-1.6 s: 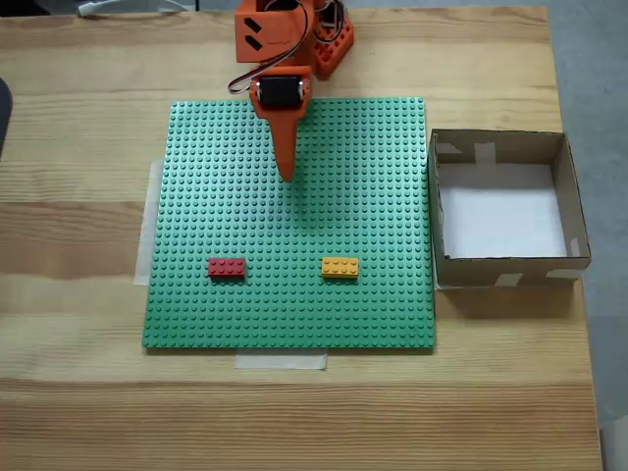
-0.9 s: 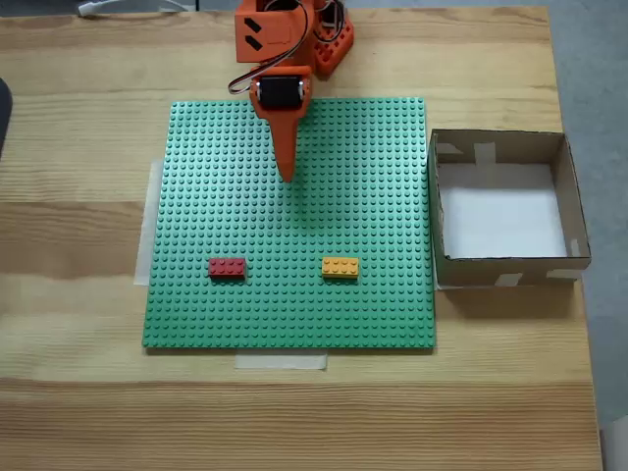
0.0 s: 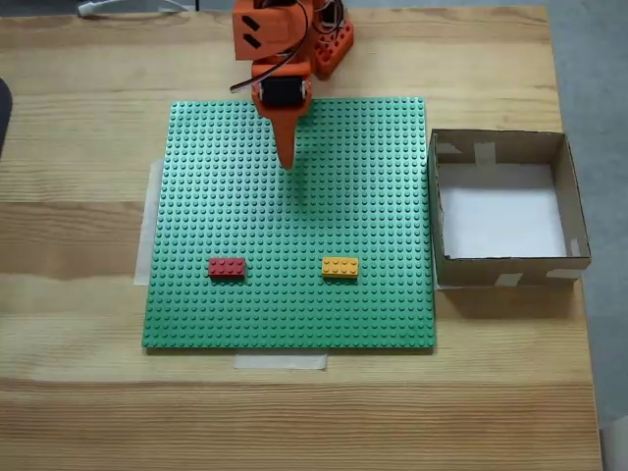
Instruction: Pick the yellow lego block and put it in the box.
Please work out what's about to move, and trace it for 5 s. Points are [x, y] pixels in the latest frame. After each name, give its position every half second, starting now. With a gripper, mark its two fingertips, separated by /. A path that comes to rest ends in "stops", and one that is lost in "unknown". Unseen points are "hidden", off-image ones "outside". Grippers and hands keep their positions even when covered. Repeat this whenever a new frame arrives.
orange robot gripper: [287, 168]/[287, 165] [308, 175]/[308, 172] [330, 185]/[329, 181] [351, 209]/[350, 203] [363, 235]/[360, 226] [364, 254]/[360, 235] [349, 274]/[346, 248] [341, 281]/[340, 253] [340, 285]/[338, 256] [339, 285]/[338, 259] [337, 280]/[336, 260]

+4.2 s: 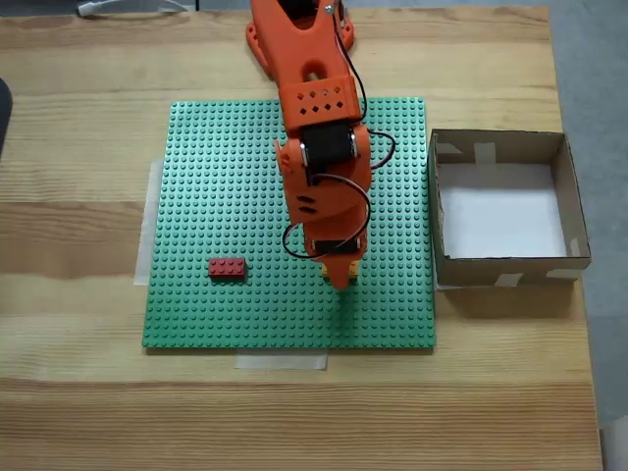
yellow lego block: [339, 267] [340, 266] [341, 265] [343, 254] [365, 198] [435, 126] [471, 153] [507, 180] [516, 200] [514, 211] [510, 215]
orange robot gripper: [341, 287]/[339, 258] [339, 283]/[337, 259] [337, 279]/[336, 260] [339, 266]/[338, 249] [364, 210]/[361, 193] [438, 134]/[431, 122] [476, 163]/[468, 149] [515, 191]/[504, 177] [524, 212]/[513, 197] [523, 223]/[511, 208] [518, 227]/[507, 211]

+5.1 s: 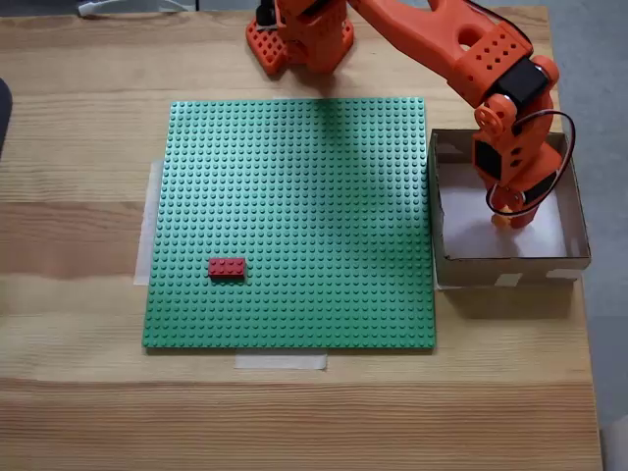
orange robot gripper: [517, 227]/[506, 211] [520, 230]/[501, 208] [522, 233]/[497, 205] [536, 221]/[509, 200] [511, 190]/[493, 179] [419, 180]/[413, 175] [329, 178]/[329, 174] [300, 174]/[300, 170] [277, 173]/[278, 170] [279, 184]/[280, 181] [281, 184]/[282, 180]

